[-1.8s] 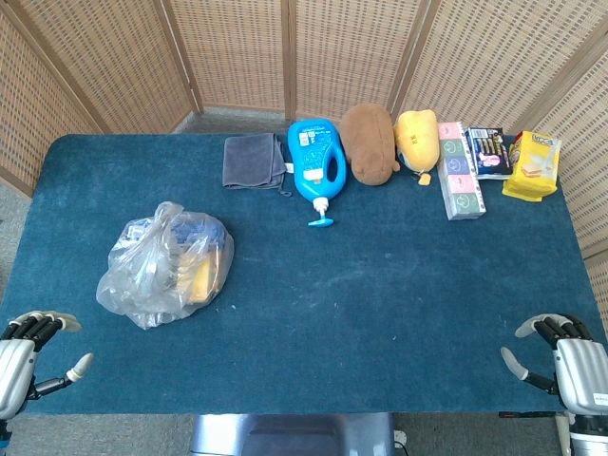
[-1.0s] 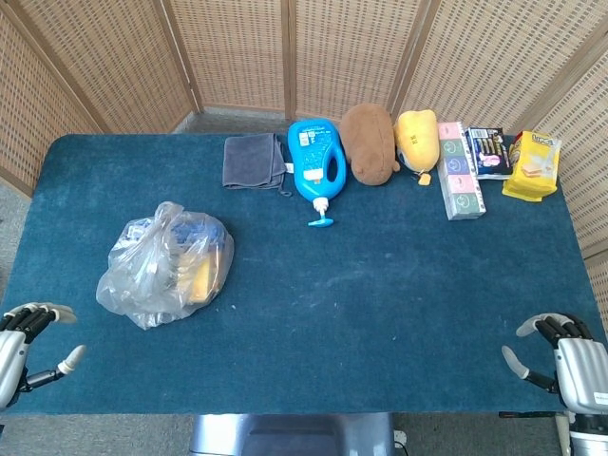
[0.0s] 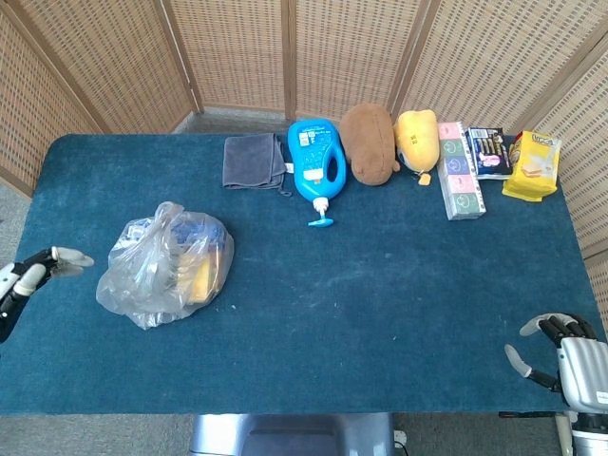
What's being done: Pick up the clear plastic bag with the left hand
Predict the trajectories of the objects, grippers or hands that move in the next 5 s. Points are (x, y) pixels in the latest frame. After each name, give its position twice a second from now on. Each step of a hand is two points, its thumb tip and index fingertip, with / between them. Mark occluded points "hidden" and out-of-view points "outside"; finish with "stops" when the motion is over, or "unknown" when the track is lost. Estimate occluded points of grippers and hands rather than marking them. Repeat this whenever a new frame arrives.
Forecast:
left robot hand: (42, 267)/(84, 255) (22, 235)/(75, 219) (36, 217)/(90, 212) (57, 204)/(110, 207) (84, 203)/(135, 211) (99, 209)/(147, 219) (113, 209)/(158, 219) (129, 209)/(171, 220) (137, 216)/(177, 227) (161, 233)/(192, 241) (170, 245)/(201, 246)
right robot hand: (506, 345)/(521, 333) (503, 344)/(519, 333) (504, 344)/(519, 334) (506, 346)/(522, 335) (511, 348)/(526, 337) (515, 351)/(531, 340) (521, 353)/(536, 341) (527, 355)/(542, 344) (530, 357)/(545, 345) stops

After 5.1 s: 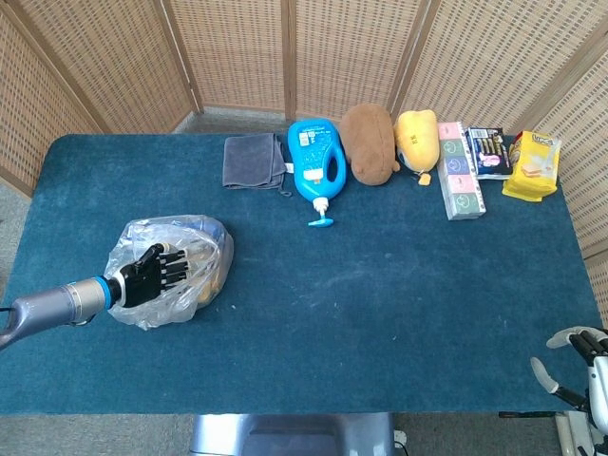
clear plastic bag with groceries: (169, 270) (171, 269) (172, 268) (170, 266) (168, 264) (167, 266) (166, 268) (168, 268) (169, 265) (171, 261) (180, 247)
left robot hand: (171, 247)/(202, 247) (169, 237)/(204, 242) (153, 222)/(197, 228) (125, 208)/(169, 214) (104, 201)/(137, 209) (99, 201)/(131, 211) (121, 217)/(164, 228) (140, 223)/(162, 239) (130, 212)/(129, 232) (126, 199)/(112, 221) (152, 167)/(137, 192)

